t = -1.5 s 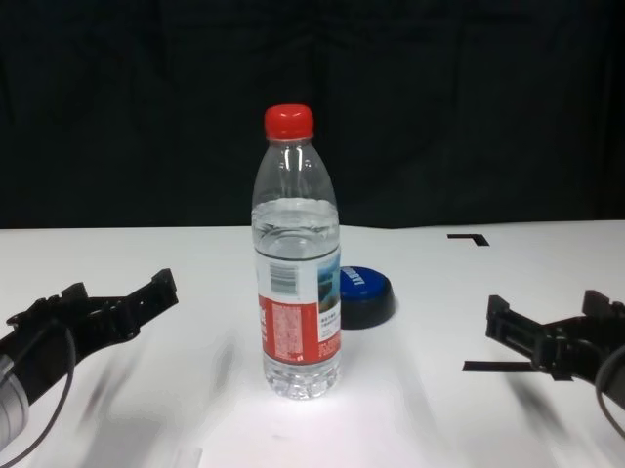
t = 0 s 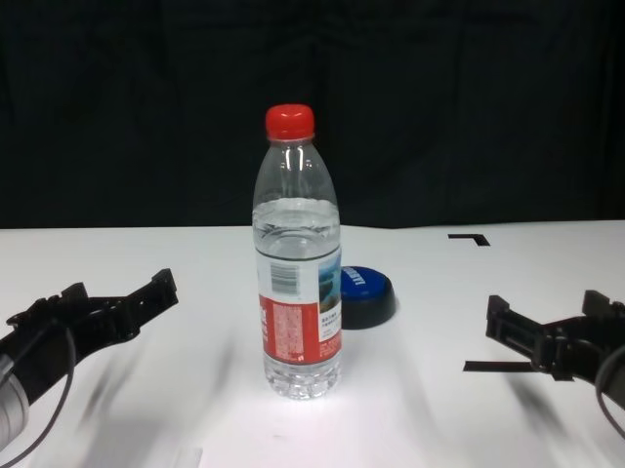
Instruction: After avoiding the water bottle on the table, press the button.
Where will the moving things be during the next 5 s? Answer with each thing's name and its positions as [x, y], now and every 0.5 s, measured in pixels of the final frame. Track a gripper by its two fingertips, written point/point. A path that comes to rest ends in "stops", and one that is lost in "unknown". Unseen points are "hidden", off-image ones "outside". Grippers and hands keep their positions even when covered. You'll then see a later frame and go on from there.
robot's left gripper: [53, 262]/[142, 270] [53, 262]/[142, 270] [53, 261]/[142, 268] [44, 244]/[135, 253] [47, 215]/[138, 232] [72, 215]/[160, 237] [96, 232]/[182, 258] [122, 237]/[205, 272] [148, 234]/[229, 271] [171, 229]/[250, 266] [189, 223]/[266, 260]

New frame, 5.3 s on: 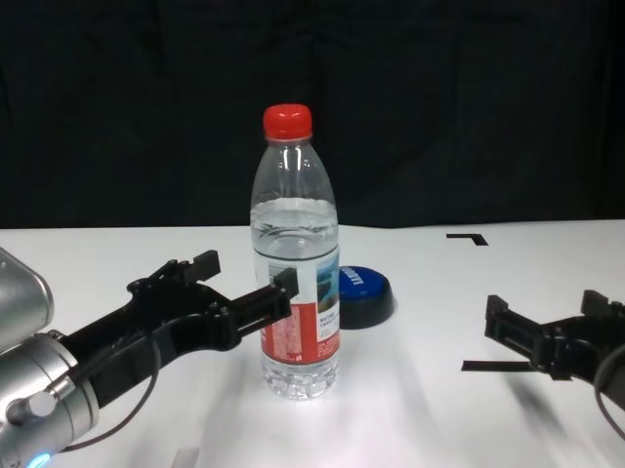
robot's left gripper: [194, 222]/[271, 259] [190, 222]/[268, 259] [157, 221]/[238, 257] [97, 215]/[184, 248] [31, 210]/[125, 241] outside/[73, 247] outside/[51, 261] outside/[60, 264] outside/[86, 254] [28, 211]/[121, 243] [68, 200]/[153, 232]

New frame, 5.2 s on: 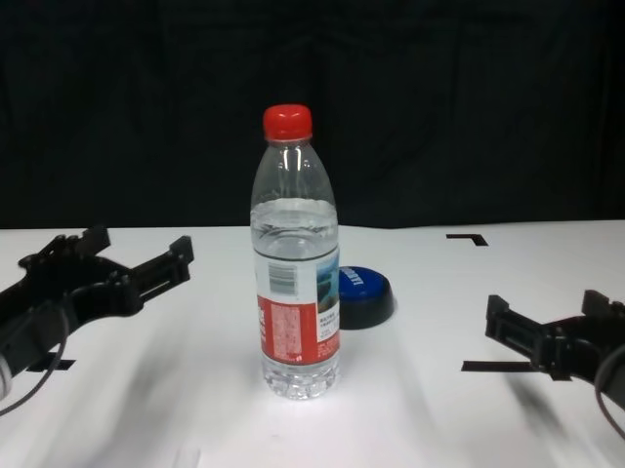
robot's left gripper: [77, 196]/[161, 228] [86, 189]/[167, 221] [89, 184]/[167, 216] [96, 175]/[172, 207] [106, 168]/[179, 200] [124, 164]/[193, 196] [141, 163]/[207, 195] [159, 163]/[223, 195] [179, 164]/[241, 196] [196, 167]/[257, 199] [211, 169]/[271, 201]

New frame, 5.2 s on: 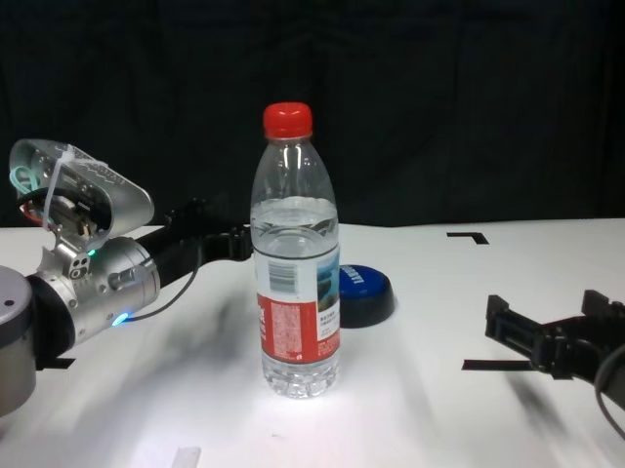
robot's left gripper: [214, 170]/[274, 201] [214, 167]/[274, 198] [194, 159]/[255, 190] [167, 156]/[230, 186] [140, 158]/[207, 187] [110, 158]/[181, 187] [72, 163]/[149, 191] [30, 173]/[115, 200] outside/[90, 213] outside/[72, 231] outside/[56, 251]

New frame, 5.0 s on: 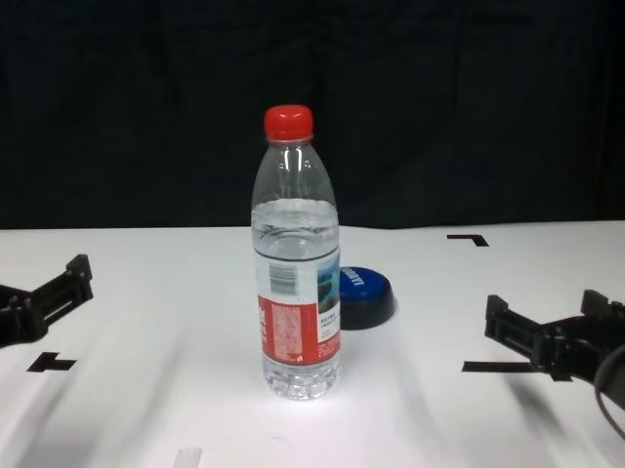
robot's left gripper: outside/[56, 251] outside/[45, 269] outside/[51, 277] stops
robot's right gripper: [500, 281]/[592, 280] [500, 281]/[592, 280] [500, 281]/[592, 280] [500, 281]/[592, 280] [500, 281]/[592, 279] [506, 266]/[597, 266] [509, 244]/[599, 241] [502, 224]/[588, 219] [484, 214]/[566, 207] [456, 214]/[535, 206] [438, 218]/[514, 210]

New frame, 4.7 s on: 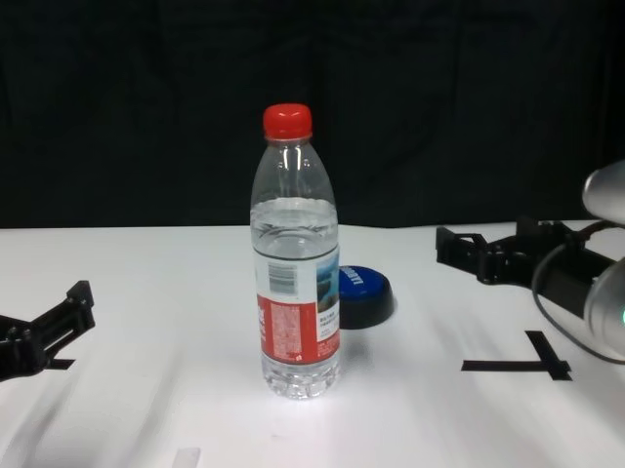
robot's right gripper: [447, 215]/[525, 207] [433, 219]/[509, 210] [422, 217]/[495, 208] [411, 216]/[482, 205] [399, 225]/[467, 213] [381, 230]/[448, 217] [367, 227]/[433, 212] [361, 235]/[425, 220] [358, 251]/[422, 235] [360, 254]/[423, 238] [366, 231]/[431, 216]

